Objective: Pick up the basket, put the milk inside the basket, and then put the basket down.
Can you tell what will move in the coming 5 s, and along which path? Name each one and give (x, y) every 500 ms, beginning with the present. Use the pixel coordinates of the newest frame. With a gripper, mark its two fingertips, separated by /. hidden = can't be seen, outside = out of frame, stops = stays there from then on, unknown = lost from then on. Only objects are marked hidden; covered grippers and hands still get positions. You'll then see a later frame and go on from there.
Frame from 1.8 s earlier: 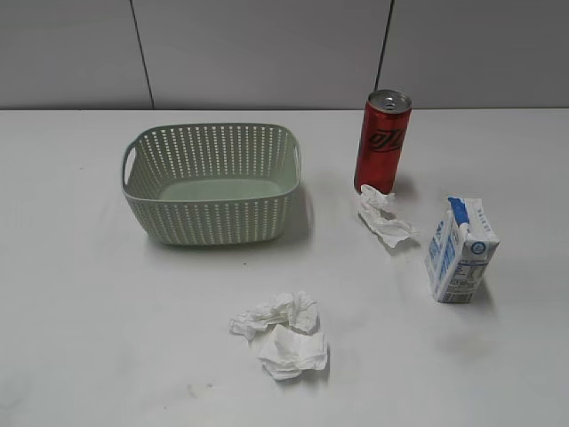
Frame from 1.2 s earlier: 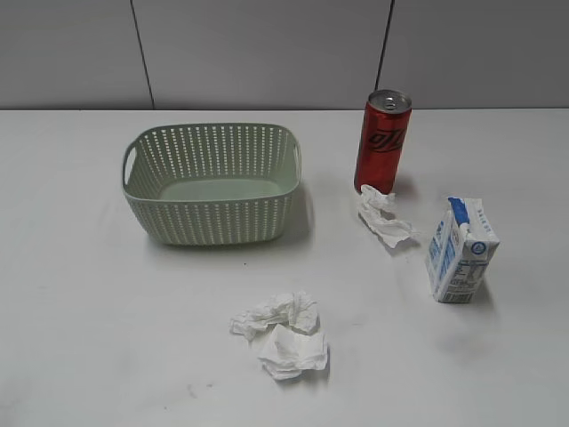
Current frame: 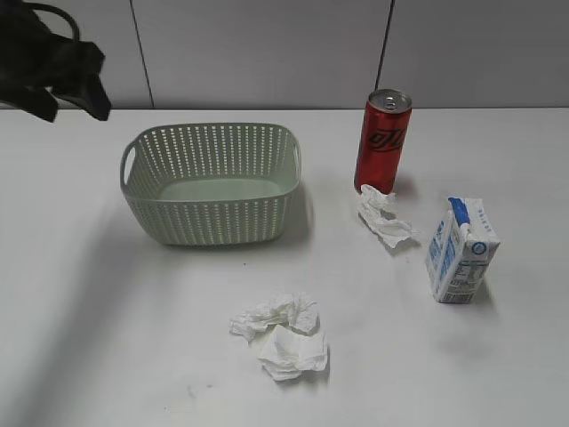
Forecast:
green plastic basket: (212, 183) (212, 183) (212, 183) (208, 168) (214, 155) (226, 156) (223, 168) (223, 166) (222, 166) stops
robot's left gripper: (54, 111)/(101, 111) (115, 159)/(156, 160) (125, 192)/(164, 192) (151, 192)/(151, 192) (121, 146)/(121, 146) (138, 168)/(138, 168) (139, 174)/(139, 174) (140, 173)/(140, 173) (138, 172)/(138, 172) stops
robot's right gripper: outside outside outside outside outside outside outside (490, 210)/(546, 215) (440, 220)/(495, 217) (431, 250)/(482, 246) (441, 257)/(470, 255)

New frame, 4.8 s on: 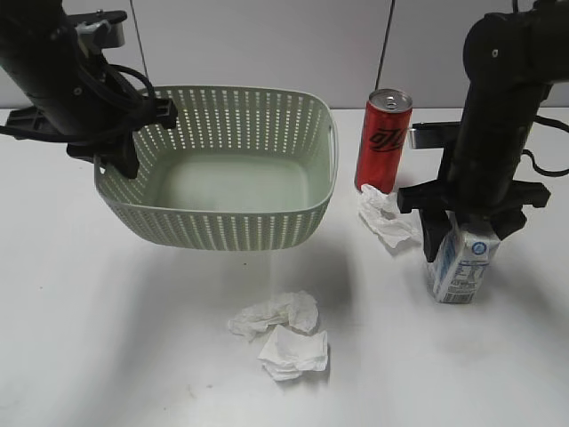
green plastic basket: (219, 167) (219, 167) (221, 163) (229, 171) (231, 180) (233, 188) (229, 193) (220, 189) (210, 185) (205, 180) (215, 175)
blue and white milk carton: (461, 251) (459, 226) (462, 94) (333, 70) (295, 177) (292, 180) (286, 181) (276, 174) (266, 167) (259, 161) (265, 159)
robot's left gripper: (135, 172)/(135, 172) (135, 172)/(135, 172) (137, 167)/(137, 167) (147, 179)/(147, 179) (151, 188)/(151, 188) (154, 193)/(154, 193) (152, 198)/(152, 198) (151, 205)/(151, 205) (147, 206)/(147, 206) (126, 191)/(126, 191) (147, 194)/(147, 194)
robot's right gripper: (434, 257)/(476, 254) (444, 258)/(473, 256) (440, 90)/(471, 89) (290, 84)/(321, 79) (279, 185)/(304, 174) (277, 185)/(302, 173) (238, 152)/(291, 132) (367, 78)/(427, 54) outside outside outside

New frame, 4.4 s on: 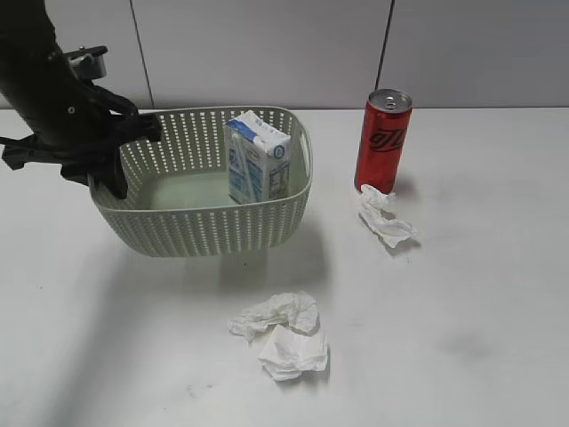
green plastic basket: (203, 181) (213, 176) (223, 170) (226, 173) (225, 178) stops
blue and white milk carton: (258, 161) (264, 159) (270, 158) (271, 160) (270, 162) stops
robot's left gripper: (125, 194)/(125, 194) (144, 190)/(144, 190) (159, 177)/(159, 177) (156, 183)/(156, 183) (118, 166)/(169, 158) outside/(14, 61) outside outside outside stops

